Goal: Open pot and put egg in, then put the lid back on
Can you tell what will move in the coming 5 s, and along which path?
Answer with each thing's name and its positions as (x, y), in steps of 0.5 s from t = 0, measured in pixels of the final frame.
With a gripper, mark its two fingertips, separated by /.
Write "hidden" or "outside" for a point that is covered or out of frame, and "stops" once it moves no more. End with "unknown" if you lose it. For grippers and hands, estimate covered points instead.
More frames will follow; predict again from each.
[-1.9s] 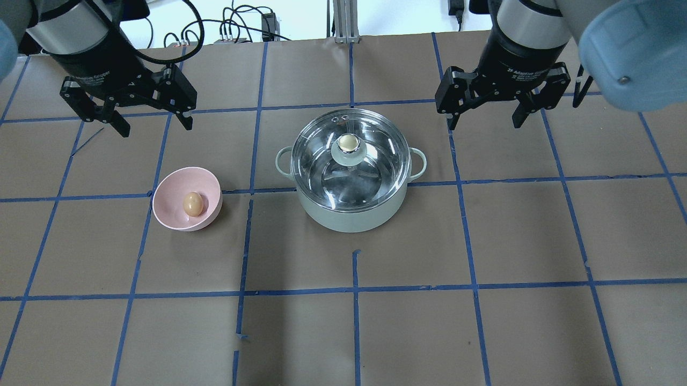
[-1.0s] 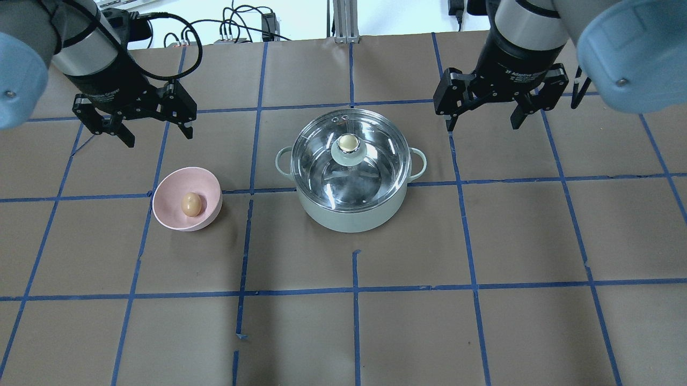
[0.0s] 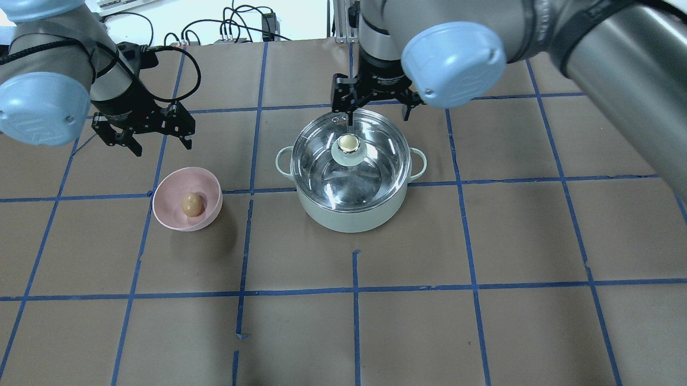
glass pot lid: (350, 159) (350, 159) (350, 159) (350, 159) (349, 157) (356, 148) (414, 136) (478, 137) stops
robot's left gripper: (143, 153)/(189, 146) (144, 169)/(185, 162) (155, 188)/(193, 178) (160, 198)/(196, 185) (164, 204)/(200, 190) (165, 204)/(200, 190) (169, 205)/(206, 193) (172, 206)/(208, 195) (174, 207)/(209, 196) stops
robot's right gripper: (354, 123)/(404, 119) (329, 147)/(375, 144) (326, 147)/(370, 145) (324, 151)/(365, 149) (334, 153)/(358, 151) (335, 135)/(360, 133) (412, 113)/(443, 114) (465, 123)/(497, 124) stops

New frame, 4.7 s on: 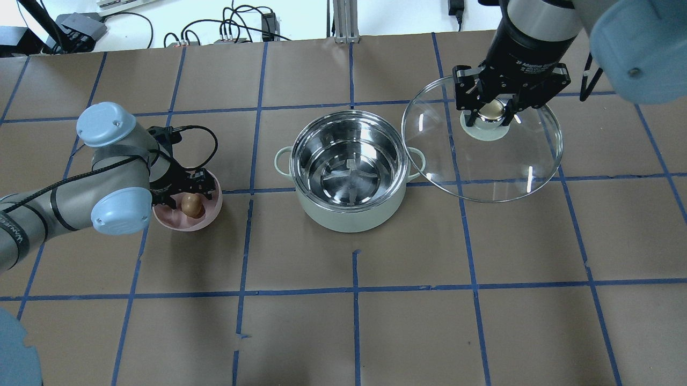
brown egg: (192, 204) (194, 205) (197, 204) (216, 179) (235, 154) (254, 129) (297, 133) (322, 143) (328, 149) stops
robot's left gripper: (176, 205)/(210, 196) (184, 206)/(207, 199) (188, 205)/(206, 200) (185, 197)/(204, 191) (196, 159)/(216, 154) (243, 128)/(265, 124) (295, 127)/(316, 123) (314, 141)/(335, 140) (321, 145)/(341, 147) (327, 140)/(346, 142) (325, 135)/(352, 137)

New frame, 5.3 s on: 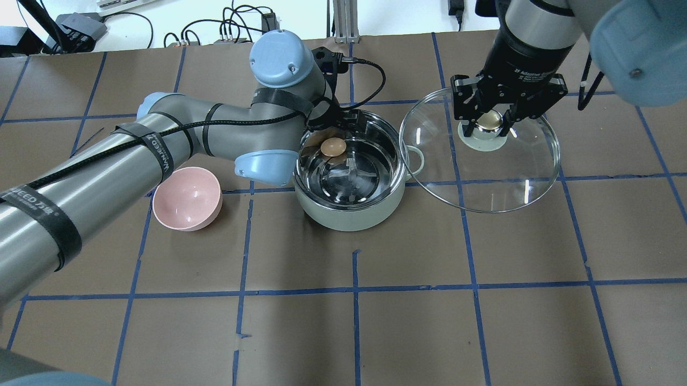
glass pot lid: (480, 148) (478, 145) (452, 136) (388, 136) (354, 152) (349, 157) stops
robot's left gripper: (314, 127)/(353, 131) (272, 118)/(315, 118) (217, 119)/(267, 119) (167, 107)/(222, 105) (151, 108)/(207, 103) (114, 121)/(173, 117) (113, 128)/(172, 123) (116, 132)/(176, 127) stops
robot's right gripper: (467, 134)/(498, 134) (468, 134)/(499, 135) (445, 119)/(476, 119) (359, 120)/(387, 120) (340, 138)/(366, 137) (336, 147)/(361, 145) (334, 149)/(358, 147) (333, 151)/(357, 149) (334, 153)/(358, 151) (333, 150)/(357, 148) (333, 146)/(356, 144)

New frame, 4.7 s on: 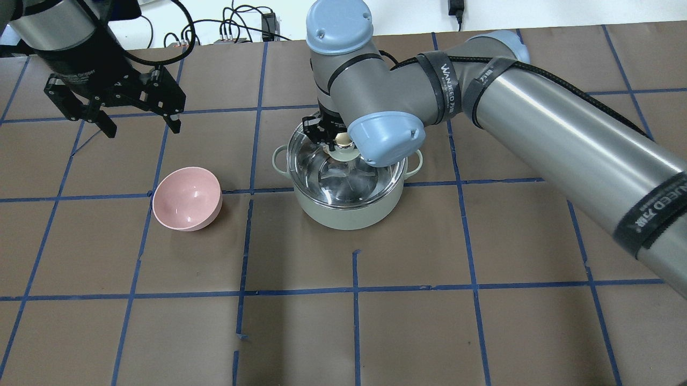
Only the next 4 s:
robot's right gripper: (333, 148)/(356, 146) (333, 147)/(356, 145) (334, 150)/(357, 147) (334, 150)/(358, 148) (334, 150)/(358, 147) (323, 135)/(367, 130) (334, 118)/(378, 115) (346, 107)/(392, 104) (403, 106)/(458, 101)

